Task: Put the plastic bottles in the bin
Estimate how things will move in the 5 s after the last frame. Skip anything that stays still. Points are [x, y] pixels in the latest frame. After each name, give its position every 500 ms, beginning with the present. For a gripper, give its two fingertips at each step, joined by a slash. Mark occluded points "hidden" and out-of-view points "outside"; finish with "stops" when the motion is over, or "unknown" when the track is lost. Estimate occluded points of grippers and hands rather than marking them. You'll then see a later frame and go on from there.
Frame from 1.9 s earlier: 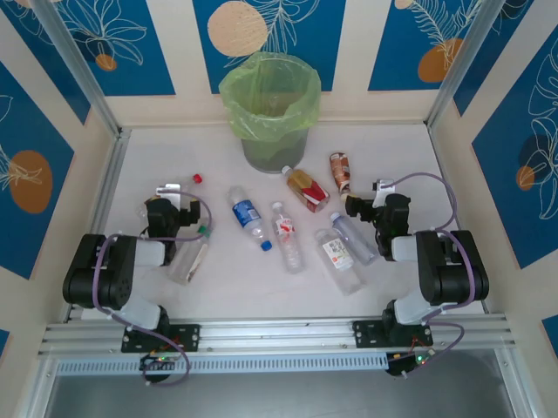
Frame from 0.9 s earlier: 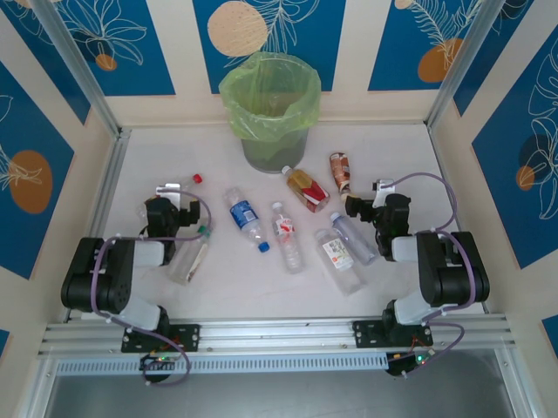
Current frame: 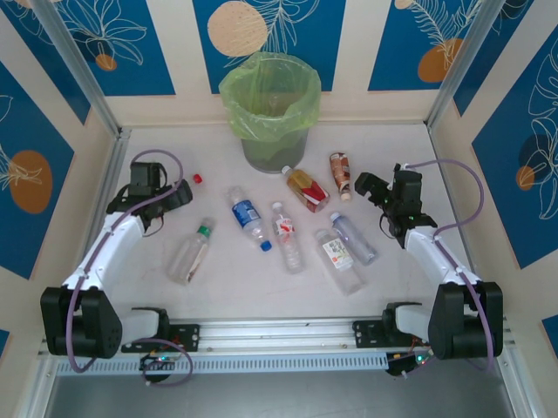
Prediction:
clear bottle with green neck band: [191, 253] [191, 253] [191, 253] [190, 253] [192, 248] [196, 240] [217, 211] [238, 194] [243, 193] stops
robot's left gripper: [153, 203]/[183, 192] [182, 215]/[213, 217] [200, 221]/[220, 225] [201, 226]/[219, 230] [200, 229]/[214, 234] [202, 219]/[213, 222] [213, 175]/[224, 175] [235, 158]/[243, 157] [239, 157]/[247, 156] [234, 156]/[243, 154] [233, 155]/[243, 153]
robot's right gripper: [364, 179]/[389, 192] [364, 179]/[388, 195] [366, 181]/[390, 197] [367, 180]/[391, 197] [368, 180]/[392, 197] [356, 181]/[381, 194] [300, 182]/[322, 186] [255, 201]/[268, 190] [225, 196]/[245, 183] [226, 191]/[245, 182] [227, 189]/[242, 181]

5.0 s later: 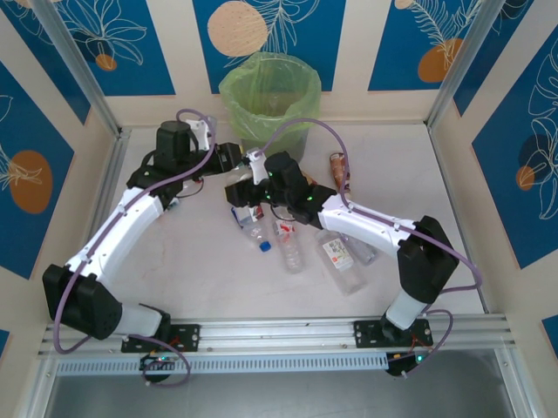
clear bottle with green neck band: [244, 189] [252, 177] [269, 145] [273, 108] [277, 72] hidden [274, 134] stops
robot's left gripper: [233, 155]/[243, 153] [214, 144]/[239, 141] [171, 151]/[201, 141] [157, 180]/[190, 170] [162, 189]/[194, 179] [162, 191]/[193, 180] [153, 195]/[184, 184] [144, 186]/[175, 176] [139, 194]/[166, 181] [150, 199]/[175, 186] [167, 211]/[195, 204]
robot's right gripper: [227, 189]/[242, 181] [235, 180]/[249, 172] [254, 145]/[266, 139] [267, 63]/[279, 59] [263, 69]/[279, 65] [257, 76]/[279, 68] [258, 75]/[287, 63] [278, 112]/[307, 101] [306, 151]/[334, 147] [318, 156]/[347, 156] [317, 154]/[345, 158]

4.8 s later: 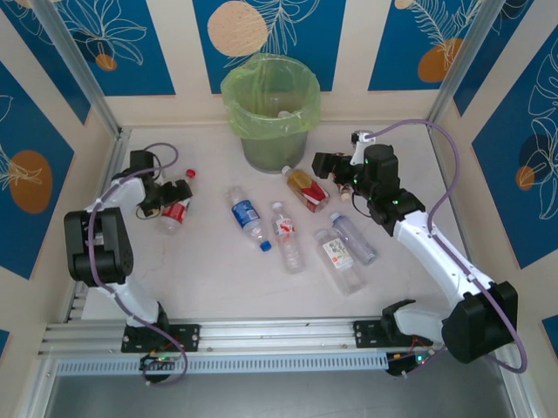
clear bottle with red cap and label: [177, 204] [180, 203] [184, 202] [186, 202] [186, 197] [198, 184] [229, 176] [258, 175] [268, 177] [273, 179] [276, 179]
robot's left gripper: [161, 209]/[187, 197] [170, 216]/[197, 213] [173, 215]/[196, 214] [178, 216]/[196, 216] [180, 213]/[196, 213] [192, 200]/[207, 201] [225, 185]/[237, 190] [256, 189]/[265, 199] [266, 193]/[273, 203] [268, 195]/[275, 205] [268, 192]/[279, 208]
robot's right gripper: [319, 155]/[348, 158] [316, 152]/[344, 156] [316, 155]/[344, 160] [315, 156]/[344, 161] [316, 155]/[344, 160] [312, 157]/[339, 161] [288, 163]/[308, 160] [282, 143]/[299, 140] [275, 142]/[286, 141] [277, 143]/[282, 142] [280, 143]/[285, 142]

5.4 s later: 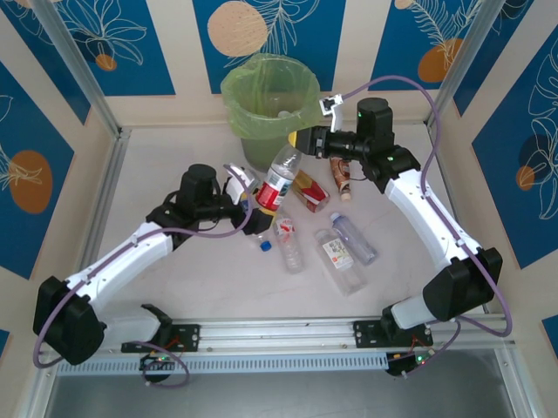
clear bottle with red cap and label: [278, 180] [282, 157] [281, 135] [278, 114] [274, 92] [266, 98] hidden hidden hidden hidden hidden
robot's left gripper: [258, 192]/[275, 214] [211, 175]/[243, 185] [170, 187]/[203, 179] [169, 191]/[202, 183] [169, 194]/[201, 185] [171, 198]/[202, 189] [173, 200]/[204, 192] [176, 202]/[207, 193] [178, 201]/[208, 192] [191, 198]/[220, 189] [194, 201]/[221, 191]
robot's right gripper: [290, 137]/[295, 137] [299, 119]/[305, 119] [292, 72]/[298, 73] [294, 51]/[299, 54] [305, 48]/[309, 52] [260, 81]/[267, 78] [244, 103]/[261, 92] [246, 100]/[272, 88] [265, 94]/[293, 87] [304, 147]/[333, 144] [312, 220]/[342, 218]

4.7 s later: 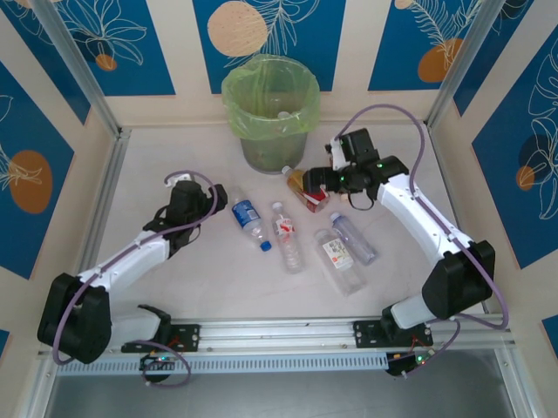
clear square bottle with white label: [339, 261] [339, 261] [339, 261] [339, 261] [339, 261] [338, 262] [337, 234] [336, 198] [331, 147] [321, 94] [312, 71]
robot's left gripper: [190, 202]/[217, 190] [196, 202]/[223, 193] [196, 208]/[221, 195] [194, 209]/[219, 195] [194, 211]/[219, 197] [193, 211]/[219, 197] [194, 211]/[219, 198] [198, 209]/[225, 198] stops
robot's right gripper: [308, 184]/[337, 182] [314, 231]/[344, 229] [313, 245]/[343, 238] [314, 249]/[343, 240] [317, 253]/[344, 245] [321, 257]/[342, 250] [323, 239]/[342, 233] [329, 193]/[350, 194] [323, 131]/[340, 133] [313, 59]/[327, 65] [308, 34]/[320, 43]

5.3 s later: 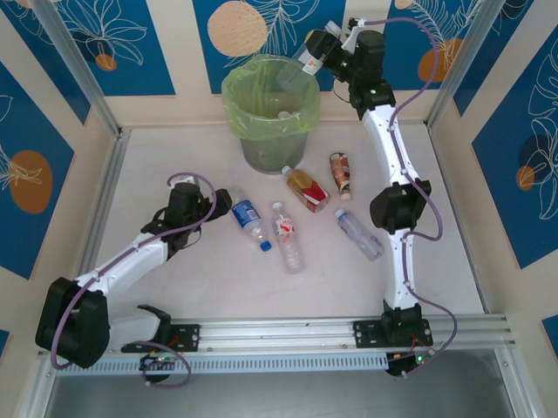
clear square bottle with white label: [307, 57] [295, 72] [282, 83] [276, 88] [273, 92] [271, 97] stops
robot's left gripper: [197, 207]/[223, 196] [197, 207]/[223, 196] [199, 210]/[225, 199] [200, 211]/[227, 201] [207, 210]/[233, 202] [210, 206]/[237, 200] [227, 181]/[253, 193] [260, 170]/[263, 201] [271, 193]/[257, 222] [266, 218]/[244, 239] [262, 229]/[248, 242]
robot's right gripper: [308, 37]/[320, 46] [297, 51]/[311, 58] [264, 72]/[283, 67] [262, 84]/[288, 77] [260, 84]/[286, 77] [268, 93]/[281, 88] [263, 100]/[286, 93] [281, 89]/[311, 79] [332, 132]/[363, 129] [364, 145]/[397, 147] [363, 147]/[396, 150]

